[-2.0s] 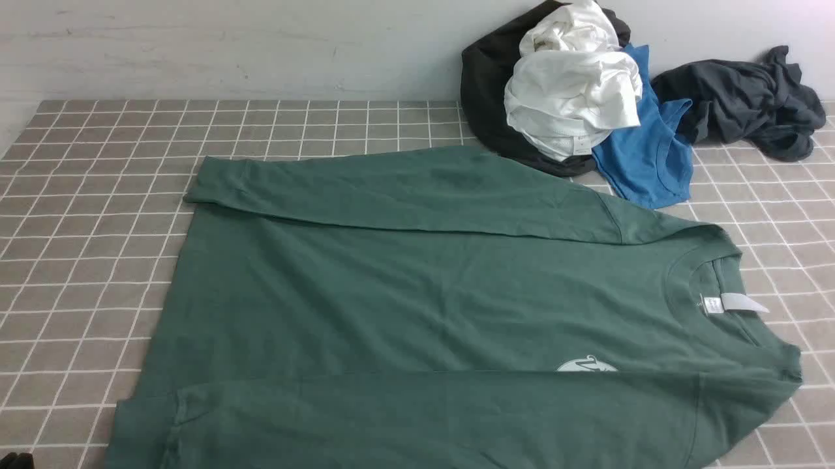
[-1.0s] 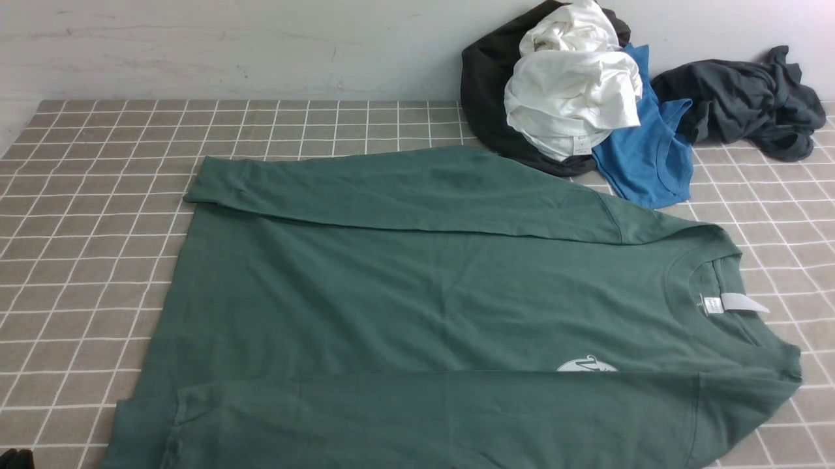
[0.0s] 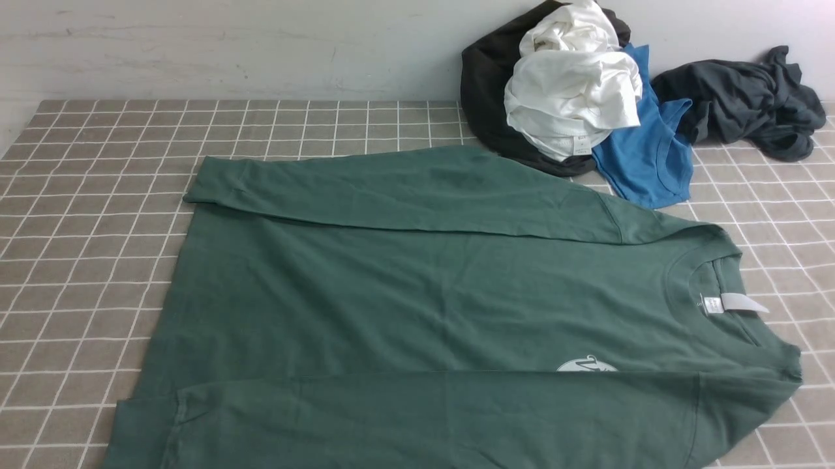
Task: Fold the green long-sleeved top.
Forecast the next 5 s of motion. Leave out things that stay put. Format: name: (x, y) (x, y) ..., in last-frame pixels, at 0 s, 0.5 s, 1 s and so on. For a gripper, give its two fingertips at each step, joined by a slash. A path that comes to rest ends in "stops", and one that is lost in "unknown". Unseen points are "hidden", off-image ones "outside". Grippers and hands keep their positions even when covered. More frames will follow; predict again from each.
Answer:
robot's left gripper: outside (112, 374)/(131, 374) (118, 410)/(150, 407) (149, 332)/(151, 332) (172, 262)/(179, 263) (177, 191)/(216, 181) (204, 183)/(205, 182) (154, 205)/(155, 205) (135, 365)/(162, 365) outside outside
robot's right gripper: outside (771, 422)/(772, 422) (693, 401)/(693, 401) (690, 400)/(691, 400) (689, 399)/(690, 399) (689, 400)/(690, 400) (688, 393)/(688, 393) (686, 401)/(687, 401) (680, 397)/(680, 397) (674, 407)/(675, 407) (657, 405)/(658, 405)

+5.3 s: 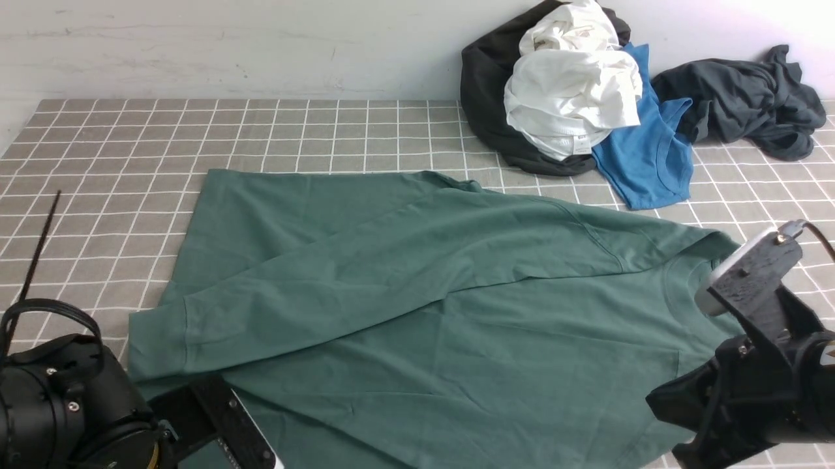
green long-sleeved top: (433, 332) (434, 330) (434, 326) (430, 290) (428, 249) (433, 243) stops
robot's left gripper: outside (140, 461)/(140, 462) (147, 453)/(148, 453) (146, 368)/(147, 368) (184, 137)/(185, 137) (174, 148)/(214, 157) (292, 223)/(296, 224) (312, 200)/(312, 200) (225, 98)/(225, 98) (122, 229)/(122, 229) (58, 316)/(58, 316)
robot's right gripper: (657, 405)/(657, 404) (694, 395)/(702, 375) (711, 443)/(711, 395) (677, 359)/(677, 358) (635, 195)/(636, 194) (602, 158)/(629, 146) (486, 242)/(486, 241) (531, 116)/(538, 115) (644, 141)/(651, 140) (455, 193)/(455, 193) (502, 85)/(507, 84)

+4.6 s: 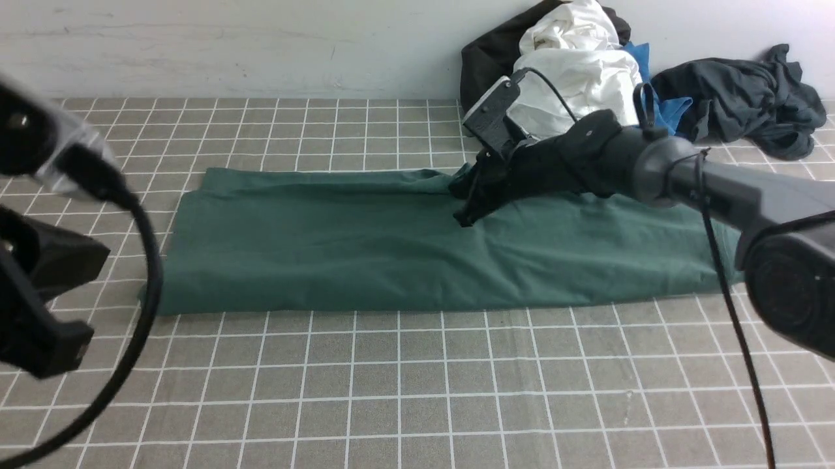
green long-sleeved top: (436, 244) (436, 244) (436, 244) (435, 243) (506, 238) (504, 237) (458, 254) (458, 254) (451, 257) stops
robot's left gripper: (104, 258)/(104, 258) (50, 337)/(50, 337) (67, 383)/(67, 383) (66, 378)/(66, 378) (66, 378)/(66, 378) (68, 360)/(68, 360) (68, 366)/(68, 366) (24, 358)/(24, 358) outside outside outside
robot's right gripper: (451, 190)/(451, 190) (508, 54)/(515, 50) (679, 203)/(716, 197) (683, 269)/(719, 278) (759, 228)/(760, 228) (637, 104)/(638, 104) (359, 254)/(365, 252) (377, 209)/(403, 196) (312, 253)/(312, 253) (482, 120)/(482, 120) (669, 357)/(669, 357)

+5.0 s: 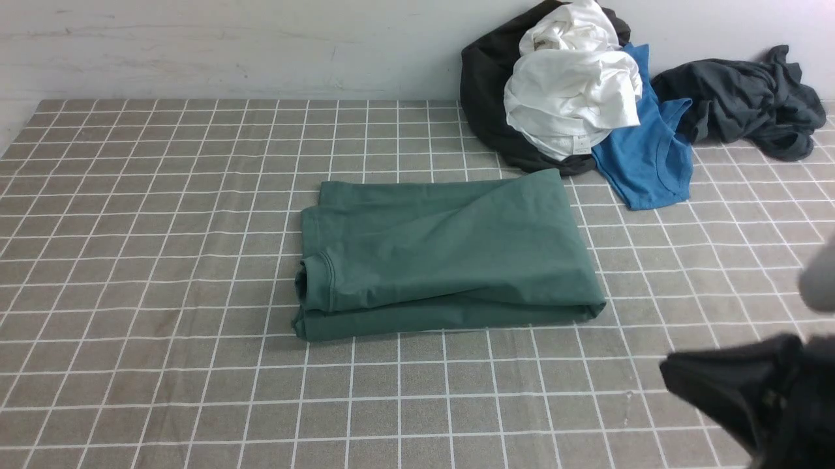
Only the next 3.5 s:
robot's right gripper: (669, 357)/(669, 357) outside outside outside stops

